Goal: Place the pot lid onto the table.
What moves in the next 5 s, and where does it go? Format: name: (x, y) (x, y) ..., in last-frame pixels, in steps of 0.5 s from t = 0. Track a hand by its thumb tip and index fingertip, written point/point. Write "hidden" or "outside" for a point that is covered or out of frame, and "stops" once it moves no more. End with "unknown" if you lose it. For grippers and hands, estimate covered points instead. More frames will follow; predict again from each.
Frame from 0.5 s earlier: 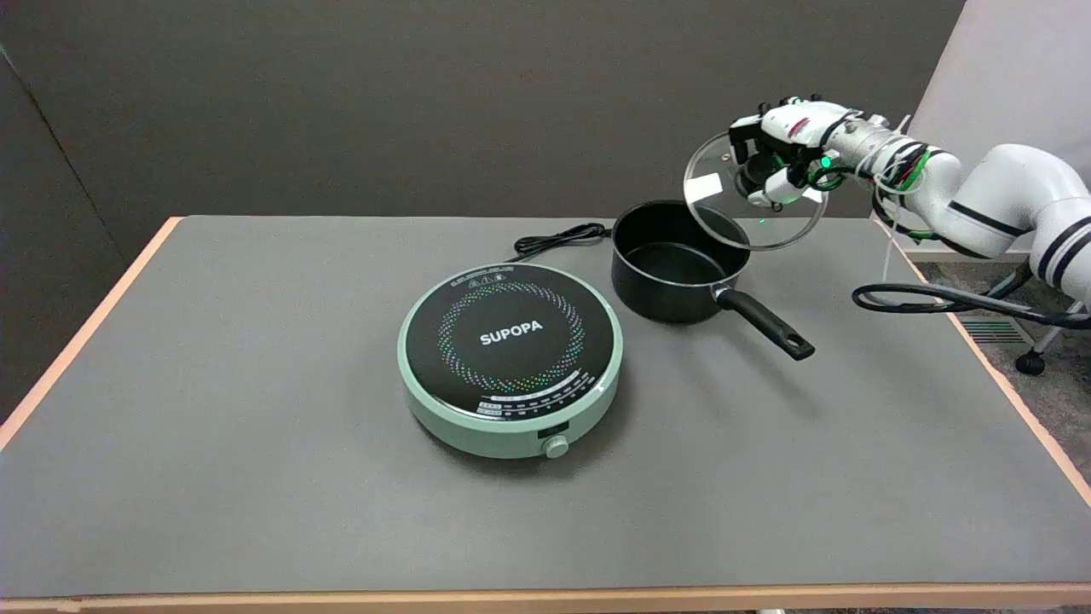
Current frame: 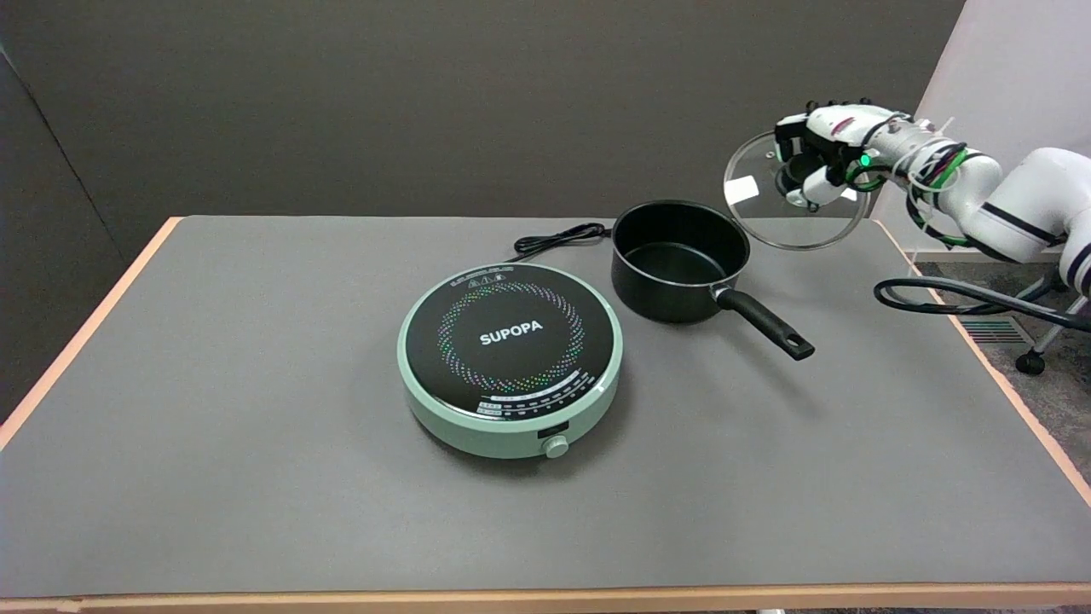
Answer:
glass pot lid with black knob: (796, 188) (822, 209) (849, 231) (856, 258) (859, 294) (864, 334) (864, 348) stops
white five-fingered robot hand: (793, 198)/(784, 176) (818, 219)/(810, 197) (844, 240)/(835, 219) (851, 263)/(844, 243) (855, 295)/(850, 274) (859, 332)/(856, 308) (856, 340)/(855, 313) (840, 318)/(843, 285) (823, 297)/(830, 258) (819, 262)/(834, 204) (814, 227)/(838, 151)

